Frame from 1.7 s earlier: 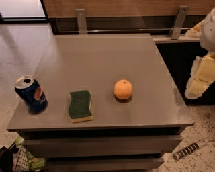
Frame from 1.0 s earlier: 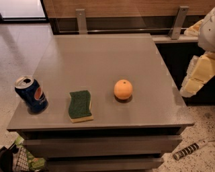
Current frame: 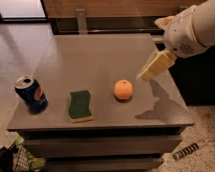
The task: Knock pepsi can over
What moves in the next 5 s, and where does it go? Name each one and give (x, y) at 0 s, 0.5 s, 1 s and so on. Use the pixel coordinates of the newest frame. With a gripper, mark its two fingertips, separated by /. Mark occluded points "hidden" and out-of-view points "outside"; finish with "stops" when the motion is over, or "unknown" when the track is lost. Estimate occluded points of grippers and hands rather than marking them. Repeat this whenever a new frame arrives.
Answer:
robot gripper: (139, 78)/(155, 22) (124, 85)/(142, 30) (115, 87)/(135, 33) (108, 87)/(129, 33) (101, 86)/(124, 33) (84, 87)/(105, 37) (66, 87)/(86, 41) (51, 96)/(73, 49) (39, 99)/(62, 51) (32, 102)/(56, 53) (25, 108)/(50, 58)

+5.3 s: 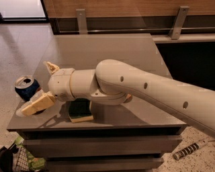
blue pepsi can: (32, 94) (32, 94) (31, 95) (30, 95) (29, 95) (35, 89) (45, 80) (47, 70) (47, 66) (47, 66) (49, 69)
robot gripper: (19, 113)/(45, 63) (12, 112)/(36, 67) (11, 104)/(27, 74) (11, 98)/(20, 79) (10, 98)/(19, 80) (17, 91)/(25, 73) (26, 82)/(35, 64) (28, 73)/(37, 56) (29, 70)/(37, 54) (29, 70)/(36, 54) (32, 73)/(39, 57)

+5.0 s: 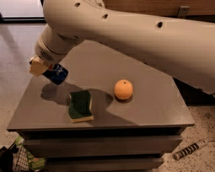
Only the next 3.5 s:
blue pepsi can: (49, 69) (51, 71) (52, 72) (50, 75) (48, 76) (46, 78) stops
robot gripper: (32, 73)/(39, 57) (34, 75)/(41, 59) (37, 77)/(43, 61) (35, 80)/(41, 64) (32, 82)/(38, 67) (30, 83)/(37, 69) stops

